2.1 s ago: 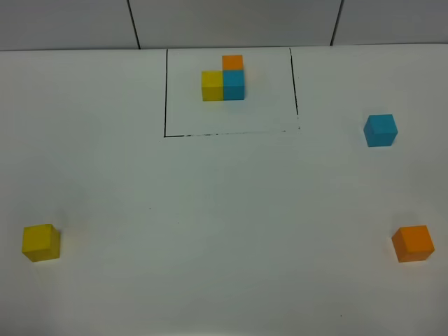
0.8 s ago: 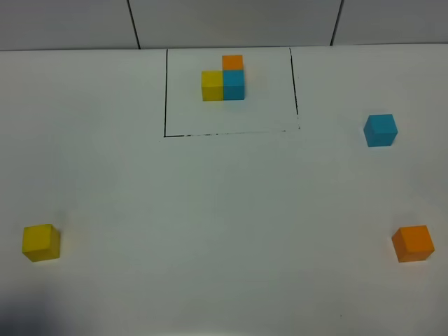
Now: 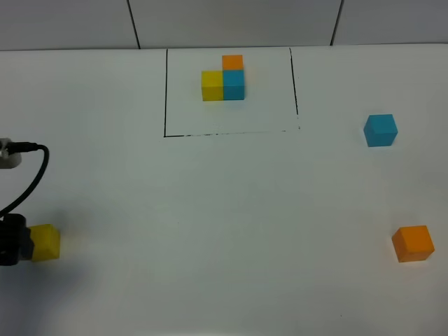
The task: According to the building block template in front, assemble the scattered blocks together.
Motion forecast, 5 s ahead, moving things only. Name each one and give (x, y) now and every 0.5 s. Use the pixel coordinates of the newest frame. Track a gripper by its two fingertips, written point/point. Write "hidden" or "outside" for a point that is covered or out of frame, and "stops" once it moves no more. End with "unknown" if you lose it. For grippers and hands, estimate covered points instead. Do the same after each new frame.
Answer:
yellow block: (41, 243) (41, 243) (41, 243) (41, 243) (41, 243) (41, 243) (41, 233) (40, 222) (66, 218) hidden (235, 193)
left gripper: (27, 251)/(0, 253) (41, 244)/(0, 246) (47, 242)/(0, 245) (56, 242)/(0, 245) (61, 240)/(0, 244) (64, 238)/(1, 243) (60, 234)/(7, 235) (54, 229)/(14, 226) (72, 230)/(45, 218) (154, 213)/(140, 197) (220, 208)/(211, 188)

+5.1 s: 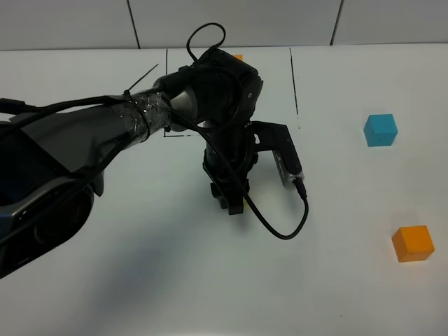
left gripper: (235, 207)/(227, 186) (237, 209)/(234, 186) (238, 207)/(237, 183) (239, 207)/(239, 183) (237, 214)/(238, 178) (234, 214)/(236, 164) (208, 177)/(187, 137) (132, 144)/(85, 109) (42, 149)/(17, 127) outside outside

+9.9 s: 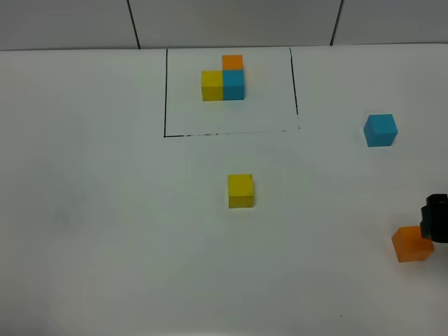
blue block: (381, 130) (381, 130) (381, 130) (381, 130) (381, 130) (388, 135) (381, 149) (344, 171) (318, 185) (292, 184) (279, 188)
right gripper: (425, 231)/(447, 230) (407, 189)/(447, 186) (367, 138)/(426, 133) (365, 139)/(421, 133) (362, 139)/(416, 132) (372, 143)/(411, 135) (371, 158)/(394, 144) (340, 182)/(354, 163) (319, 198)/(324, 176) (295, 198)/(296, 176) (282, 203)/(282, 180)

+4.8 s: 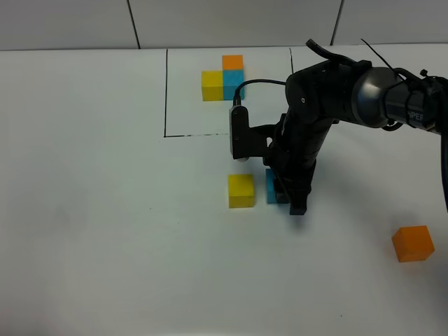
blue block: (279, 186) (278, 191) (273, 190) (269, 191) stops
right gripper: (283, 200)/(283, 178) (281, 206)/(281, 183) (276, 206)/(276, 183) (273, 206)/(273, 183) (270, 207)/(270, 183) (270, 207)/(270, 183) (270, 207)/(270, 183) (272, 216)/(270, 176) (296, 194)/(312, 153) (349, 186)/(397, 163) (376, 213)/(436, 199)

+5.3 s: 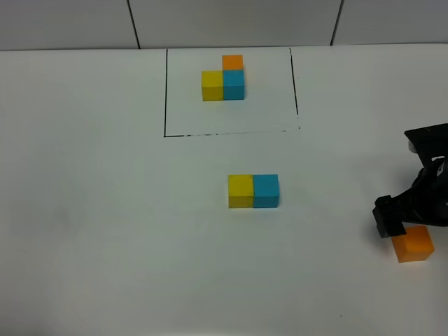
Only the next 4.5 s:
orange block: (413, 244) (413, 244) (410, 238) (386, 187) (333, 135) (290, 138) (273, 151) (269, 159) (267, 160) (266, 161)
right gripper: (383, 232)/(447, 221) (382, 240)/(446, 233) (386, 235)/(435, 231) (368, 183)/(407, 180) (316, 132)/(350, 128) (275, 136)/(306, 133) (257, 149)/(287, 146) (252, 159)/(283, 156) (251, 160)/(282, 157) (250, 162)/(281, 159)

